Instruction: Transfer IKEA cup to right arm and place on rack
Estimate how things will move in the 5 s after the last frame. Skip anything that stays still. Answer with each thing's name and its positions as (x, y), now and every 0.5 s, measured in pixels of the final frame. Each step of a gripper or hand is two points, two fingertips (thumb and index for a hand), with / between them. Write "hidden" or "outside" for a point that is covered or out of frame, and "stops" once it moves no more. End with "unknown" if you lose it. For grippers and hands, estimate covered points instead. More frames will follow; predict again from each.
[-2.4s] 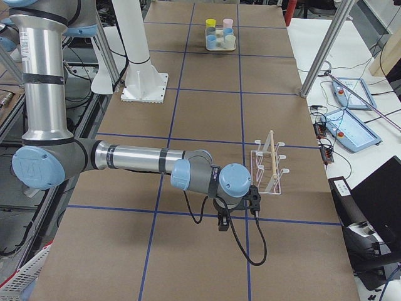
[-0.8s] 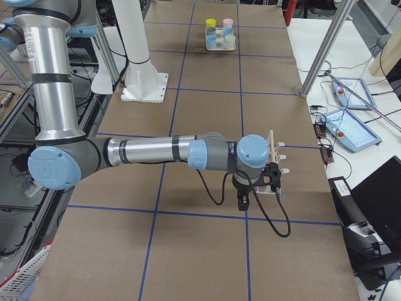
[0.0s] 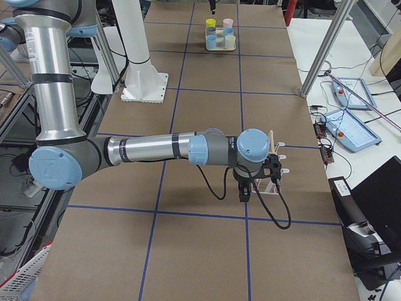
yellow cup: (211, 24) (211, 24) (211, 24) (211, 24) (210, 23) (209, 21) (208, 19) (210, 14) (213, 8) (217, 1) (223, 2)
robot's left gripper: (212, 9)/(213, 13) (210, 13)/(211, 17) (208, 15)/(209, 19) (207, 17)/(208, 21) (207, 19)/(207, 22) (207, 21)/(207, 23) (208, 18)/(208, 18) (204, 8)/(204, 8) outside outside outside
robot's right gripper: (240, 173)/(242, 196) (240, 170)/(242, 193) (240, 170)/(242, 192) (240, 169)/(242, 192) (240, 169)/(242, 191) (240, 168)/(242, 191) (240, 167)/(242, 189) (241, 164)/(244, 186) (241, 158)/(245, 180) (243, 147)/(249, 167) (254, 120)/(260, 139)

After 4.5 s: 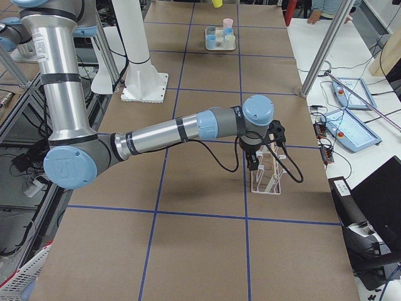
yellow cup: (217, 1) (223, 2) (230, 2) (235, 7) (240, 13) (237, 13) (235, 14) (232, 16) (226, 19) stops
hand on the left: (317, 21)/(313, 24) (317, 21)/(313, 24) (317, 21)/(313, 24) (317, 21)/(313, 24) (317, 21)/(313, 24) (317, 21)/(313, 24) (317, 21)/(313, 24) (318, 18)/(314, 22) (321, 10)/(317, 14) (319, 16)/(314, 20) (316, 22)/(311, 25)
hand on the right: (346, 19)/(345, 23) (346, 19)/(345, 23) (346, 19)/(345, 23) (346, 19)/(345, 23) (346, 19)/(345, 23) (346, 19)/(345, 23) (346, 19)/(345, 23) (347, 21)/(347, 25) (353, 28)/(358, 31) stops
robot's left gripper: outside outside outside (231, 7)/(231, 7) (235, 13)/(235, 13) (234, 15)/(235, 15) (232, 19)/(232, 19) (228, 21)/(228, 21) (223, 25)/(223, 24) stops
robot's right gripper: (243, 146)/(249, 167) (255, 120)/(260, 139) (260, 94)/(265, 111) (259, 75)/(260, 93) (253, 56)/(250, 74) (245, 37)/(240, 54) (242, 27)/(236, 44) (240, 24)/(234, 41) (239, 24)/(233, 41) (239, 22)/(232, 38) (237, 21)/(231, 38)

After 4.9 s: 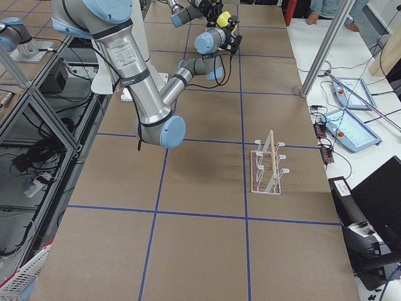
yellow cup: (226, 21) (227, 22) (228, 24) (229, 26) (229, 26) (229, 26) (237, 28) (251, 38) (261, 60) (262, 93) (263, 127)
hand on the left: (316, 22)/(311, 25) (316, 22)/(311, 25) (316, 22)/(311, 25) (316, 22)/(311, 25) (316, 22)/(311, 25) (316, 22)/(311, 25) (316, 22)/(311, 25) (319, 16)/(315, 19) (321, 10)/(317, 14) (318, 15)/(315, 19) (315, 20)/(312, 24)
robot's left gripper: (222, 27)/(223, 26) (223, 27)/(223, 27) (223, 28)/(224, 27) (224, 30)/(224, 29) (224, 30)/(224, 30) (223, 33)/(226, 28) (219, 35)/(227, 21) (222, 34)/(229, 20) (225, 31)/(230, 22) (224, 24)/(228, 22) (221, 22)/(225, 22)
robot's right gripper: (238, 21)/(231, 38) (237, 21)/(230, 38) (235, 22)/(228, 38) (234, 21)/(228, 37) (234, 21)/(228, 37) (234, 23)/(229, 36) (241, 23)/(236, 36) (256, 30)/(251, 43) (269, 49)/(267, 63) (276, 91)/(276, 106) (269, 131)/(272, 145)

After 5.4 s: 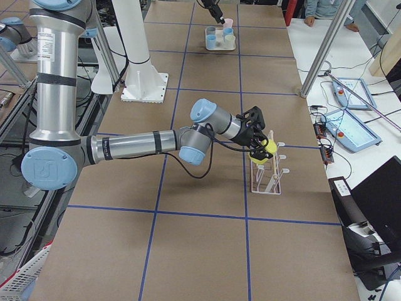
yellow cup: (263, 151) (261, 156) (260, 159) (261, 161) (262, 162) (263, 162) (265, 161) (266, 160) (269, 159) (272, 160) (272, 161)
hand on the left: (313, 23)/(311, 27) (314, 23)/(311, 27) (314, 23)/(311, 27) outside outside outside outside (335, 9)/(333, 13) stops
hand on the right: (350, 28)/(357, 32) (350, 28)/(357, 32) (354, 26)/(360, 30) (366, 19)/(369, 24) (379, 13)/(378, 18) outside outside (372, 11)/(368, 16) (360, 13)/(356, 18) (352, 14)/(348, 18) (352, 12)/(348, 17)
robot's right gripper: (268, 142)/(271, 156) (266, 148)/(270, 160) (264, 152)/(268, 165) (267, 154)/(271, 166) (266, 155)/(270, 166) (266, 156)/(270, 167) (269, 154)/(273, 165) (271, 152)/(275, 162) (272, 150)/(277, 161) (275, 151)/(280, 162) (275, 153)/(280, 164)

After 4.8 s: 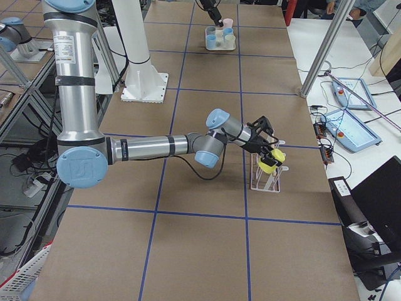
yellow cup: (272, 161) (272, 160) (272, 160) (271, 159) (267, 158) (264, 157) (264, 156) (265, 159) (264, 162) (261, 164) (258, 167)
hand on the right: (352, 13)/(348, 18) (353, 11)/(349, 15) (354, 8)/(350, 13) (355, 6)/(351, 11) (356, 5)/(352, 9) (357, 4)/(353, 7) (357, 3)/(353, 7) (357, 3)/(354, 6) (358, 2)/(355, 6) outside outside
robot's right gripper: (275, 153)/(280, 164) (275, 153)/(279, 163) (276, 151)/(280, 161) (278, 151)/(281, 162) (272, 149)/(274, 160) (268, 149)/(270, 160) (269, 148)/(271, 159) (269, 151)/(271, 162) (270, 153)/(272, 164) (268, 152)/(271, 166) (266, 142)/(270, 157)

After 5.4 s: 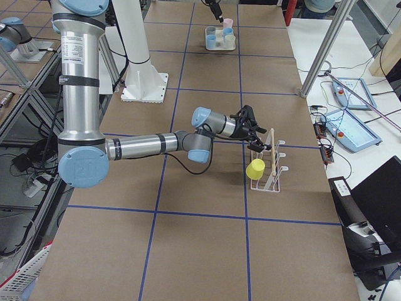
robot's left gripper: (218, 19)/(222, 21) (217, 14)/(219, 20) (213, 9)/(214, 16) (207, 4)/(208, 11) (203, 2)/(203, 8) (207, 2)/(209, 9) (210, 7)/(211, 13) (209, 14)/(210, 20) (210, 19)/(211, 25) (209, 22)/(209, 28) (208, 24)/(209, 29)
robot's right gripper: (266, 132)/(270, 147) (260, 114)/(264, 130) (255, 93)/(258, 111) (251, 73)/(252, 92) (246, 65)/(246, 83) (243, 68)/(242, 86) (240, 64)/(239, 82) stops

